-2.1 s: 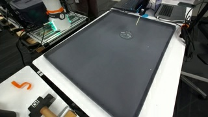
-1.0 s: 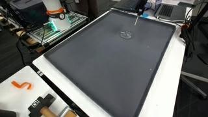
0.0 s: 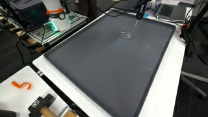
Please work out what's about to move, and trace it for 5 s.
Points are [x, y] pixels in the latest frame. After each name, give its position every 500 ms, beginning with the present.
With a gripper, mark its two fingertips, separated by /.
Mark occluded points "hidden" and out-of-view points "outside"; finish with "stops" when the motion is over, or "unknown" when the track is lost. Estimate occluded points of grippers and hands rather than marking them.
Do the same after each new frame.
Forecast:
thin wooden stick: [137, 22] [137, 24] [136, 25] [135, 26] [135, 26] [135, 26] [135, 23] [136, 17] [133, 15] [131, 14] [130, 19]
gripper: [138, 19]/[138, 18] [137, 22]/[138, 20] [137, 23]/[137, 21] [135, 24]/[136, 23] [134, 24]/[135, 23] [134, 24]/[135, 22] [135, 22]/[135, 20] [136, 14]/[137, 13] [134, 11]/[134, 10] [133, 8]/[133, 8] [131, 15]/[131, 14]

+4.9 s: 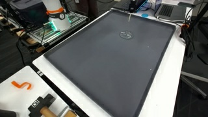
thin wooden stick: [130, 17] [130, 23] [129, 28] [130, 29] [130, 30] [132, 27] [136, 19] [136, 16] [137, 16] [139, 15] [140, 16]
gripper: [131, 13]/[131, 12] [131, 19]/[131, 19] [131, 25]/[131, 24] [131, 26]/[131, 25] [131, 26]/[131, 25] [134, 23]/[134, 23] [137, 15]/[137, 14] [138, 11]/[138, 10] [141, 7]/[140, 7] [142, 7]/[142, 7] [143, 10]/[143, 10]

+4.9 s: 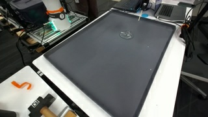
thin wooden stick: [140, 15] [140, 17] [139, 20] [138, 20] [138, 20] [138, 20] [138, 21] [142, 23] [143, 23] [140, 22] [137, 21]
gripper: [143, 10]/[143, 9] [143, 12]/[142, 12] [142, 14]/[141, 14] [141, 15]/[141, 15] [141, 15]/[141, 16] [141, 16]/[141, 16] [141, 16]/[141, 15] [145, 17]/[146, 16] [145, 20]/[145, 19] [140, 18]/[141, 17] [136, 18]/[137, 17]

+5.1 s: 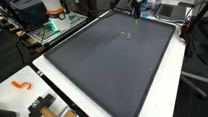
thin wooden stick: [136, 21] [135, 21] [134, 21] [132, 22] [131, 23] [131, 22] [130, 22] [130, 21] [129, 21] [129, 19] [131, 14]
gripper: [136, 19]/[137, 17] [134, 19]/[135, 17] [133, 20]/[133, 18] [131, 21]/[131, 19] [130, 22]/[130, 20] [128, 22]/[129, 21] [129, 21]/[129, 20] [129, 20]/[129, 18] [128, 18]/[128, 17] [130, 16]/[130, 14] [132, 10]/[132, 9]

